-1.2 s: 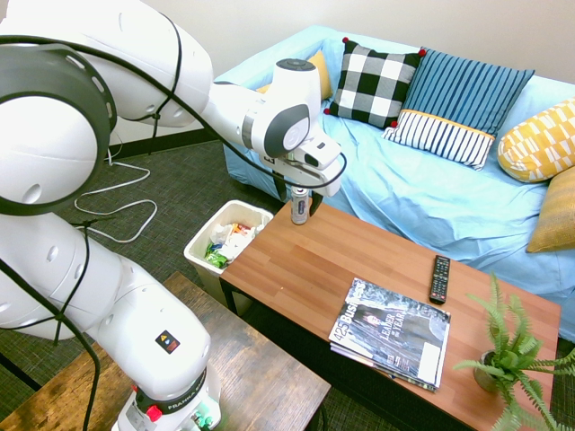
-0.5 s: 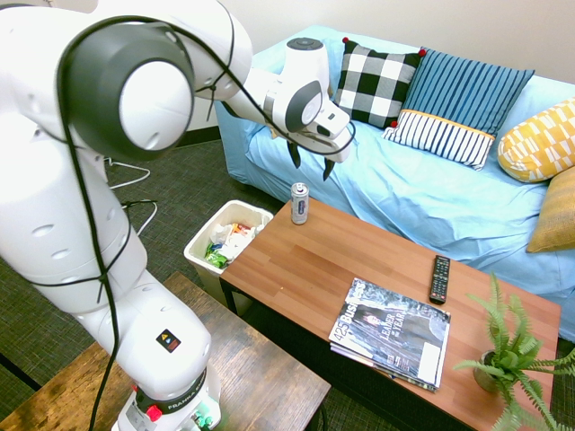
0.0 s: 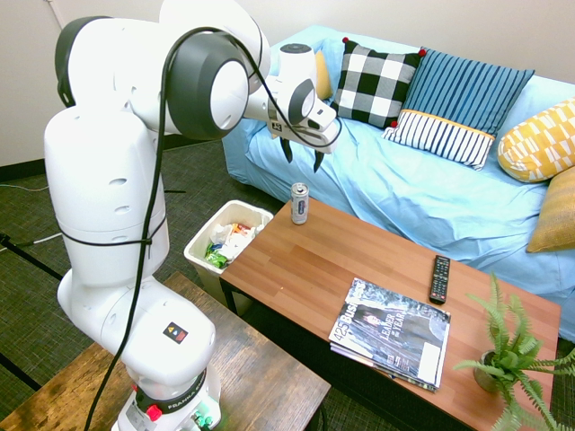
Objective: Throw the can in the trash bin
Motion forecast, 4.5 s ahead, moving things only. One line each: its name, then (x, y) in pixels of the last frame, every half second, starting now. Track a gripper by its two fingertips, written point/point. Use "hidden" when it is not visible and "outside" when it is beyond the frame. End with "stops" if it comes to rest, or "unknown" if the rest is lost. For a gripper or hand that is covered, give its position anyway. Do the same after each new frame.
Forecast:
silver drink can: (299, 204) (299, 204) (299, 204) (299, 204) (299, 204) (299, 202) (275, 179) (239, 180) (229, 205) (232, 206)
gripper: (316, 171)/(293, 162) (317, 185)/(296, 176) (312, 195)/(291, 187) (313, 202)/(293, 193) (313, 204)/(294, 195) (308, 200)/(296, 195) (281, 174)/(267, 169) (244, 176)/(230, 173) (236, 199)/(222, 197) (239, 201)/(225, 199)

